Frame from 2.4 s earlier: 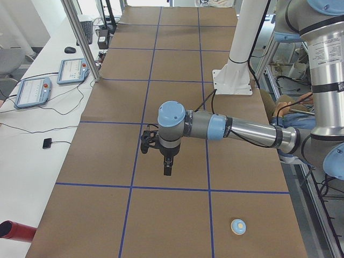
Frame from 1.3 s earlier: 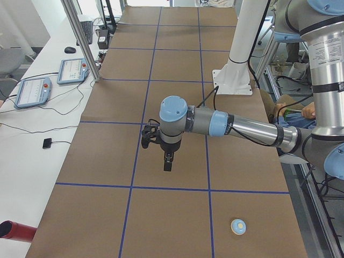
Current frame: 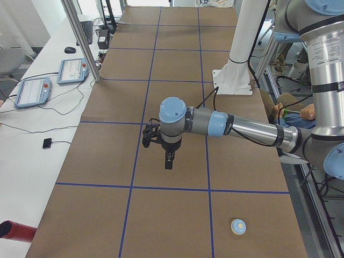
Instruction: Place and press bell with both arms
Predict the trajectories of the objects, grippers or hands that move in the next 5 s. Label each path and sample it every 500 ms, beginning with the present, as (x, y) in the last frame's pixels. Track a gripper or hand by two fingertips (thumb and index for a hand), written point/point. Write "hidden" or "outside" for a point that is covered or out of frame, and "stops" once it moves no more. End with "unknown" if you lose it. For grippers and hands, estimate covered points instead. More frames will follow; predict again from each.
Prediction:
robot's left gripper: (169, 167)/(172, 149) (178, 182)/(179, 163) (196, 212)/(195, 192) (223, 230)/(223, 209) (233, 235)/(232, 214) (238, 238)/(237, 217) (236, 236)/(234, 215) (237, 239)/(235, 218) (238, 236)/(235, 215) (239, 238)/(237, 217) (240, 239)/(237, 218)
robot's right gripper: (171, 4)/(171, 0) (171, 8)/(171, 4) (172, 12)/(171, 8) (173, 15)/(172, 12) (173, 16)/(172, 13) stops

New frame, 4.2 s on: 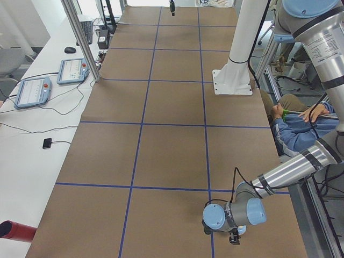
small blue bell: (238, 227) (238, 227) (238, 227) (238, 227) (238, 227) (238, 227) (231, 214) (219, 194) (206, 172) (189, 132) (171, 93)
human hand on the right: (299, 115)/(303, 120) (300, 113)/(300, 115) (301, 110)/(297, 109) (301, 111)/(295, 109) (298, 114)/(293, 115) (298, 114)/(295, 117) stops
robot's left gripper: (239, 237)/(236, 216) (240, 238)/(237, 217) (240, 239)/(237, 218) (239, 238)/(237, 217) (239, 237)/(236, 217) (239, 234)/(237, 220) (236, 229)/(235, 215) (228, 212)/(226, 199) (203, 176)/(202, 164) (174, 131)/(173, 121) (165, 91)/(164, 84)

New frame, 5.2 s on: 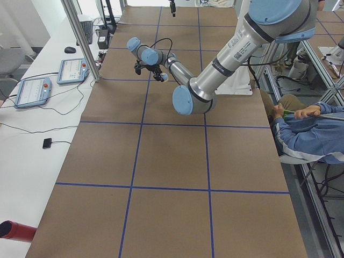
robot's left gripper: (163, 82)/(163, 76) (164, 79)/(163, 73) (166, 81)/(166, 76) (166, 82)/(165, 74) (158, 79)/(157, 70) (161, 95)/(159, 83) (160, 105)/(159, 92) stops
robot's right gripper: (175, 18)/(174, 15) (175, 19)/(173, 15) (175, 19)/(173, 16) (173, 20)/(172, 16) (169, 30)/(169, 26) (171, 52)/(173, 50) (171, 70)/(171, 70) (170, 79)/(170, 79) (168, 78)/(168, 78) stops

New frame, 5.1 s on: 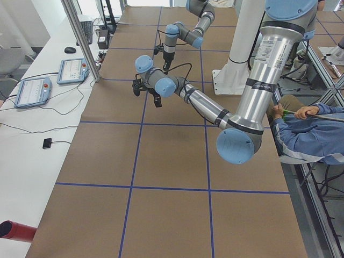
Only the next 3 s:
robot's left gripper: (160, 106)/(159, 93) (160, 106)/(159, 93) (158, 110)/(158, 97) (156, 131)/(159, 116) (161, 168)/(166, 151) (163, 185)/(169, 167) (162, 181)/(167, 163)
robot's right gripper: (167, 75)/(167, 75) (167, 63)/(167, 63) (167, 42)/(167, 42) (167, 22)/(168, 20) (174, 8)/(174, 4) (177, 6)/(177, 2) (177, 5)/(176, 1)

